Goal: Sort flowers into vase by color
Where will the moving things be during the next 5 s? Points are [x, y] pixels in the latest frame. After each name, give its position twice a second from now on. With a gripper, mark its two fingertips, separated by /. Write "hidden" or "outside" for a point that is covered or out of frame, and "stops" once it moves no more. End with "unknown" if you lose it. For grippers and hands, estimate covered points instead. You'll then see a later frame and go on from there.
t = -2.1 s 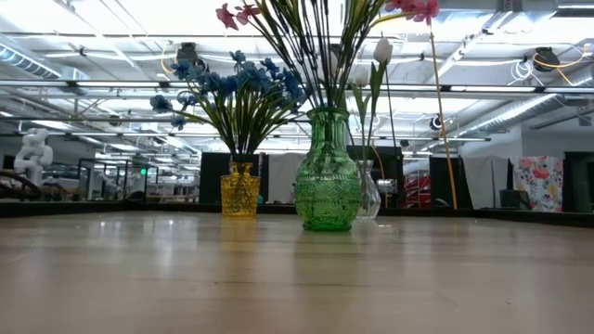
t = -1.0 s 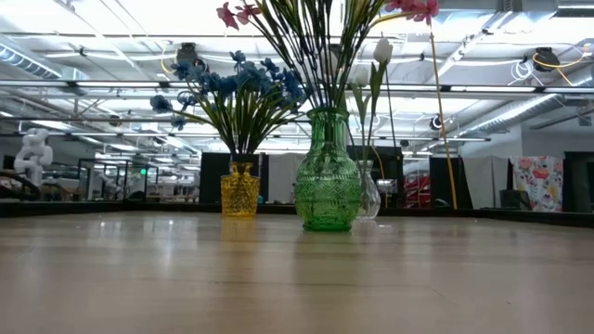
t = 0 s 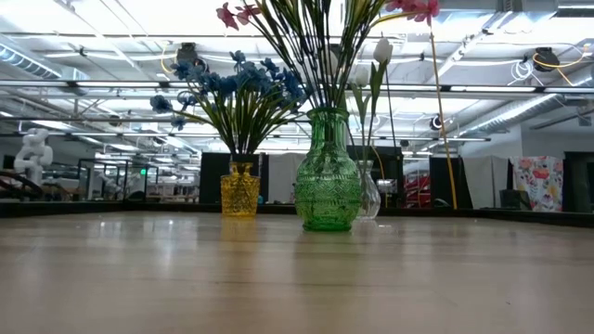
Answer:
robot's left gripper: outside outside outside outside outside outside outside outside [159, 33]/[159, 33] [158, 79]/[158, 79] [152, 84]/[151, 84]
robot's right gripper: outside outside outside outside outside outside outside [494, 30]/[494, 30] [478, 83]/[478, 83] [478, 100]/[478, 100] [471, 103]/[471, 103]

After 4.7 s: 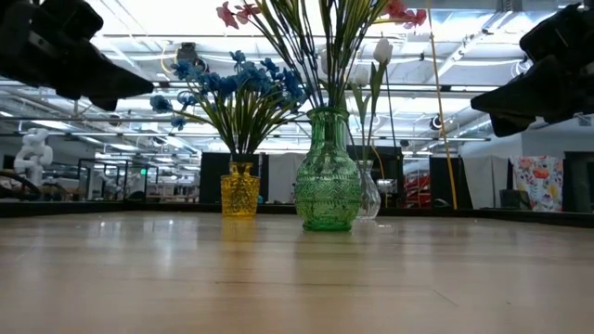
robot's left gripper: [153, 92]/[153, 91] [153, 88]/[153, 88] [146, 84]/[146, 84] [138, 72]/[138, 72] [146, 84]/[146, 84] [148, 91]/[148, 91] [152, 94]/[152, 94] stops
robot's right gripper: [473, 102]/[473, 102] [474, 101]/[474, 102] [478, 99]/[478, 99] [479, 95]/[479, 95] [479, 95]/[479, 95] [479, 92]/[479, 92] [485, 84]/[485, 84] [500, 61]/[500, 61] [481, 77]/[481, 77] stops

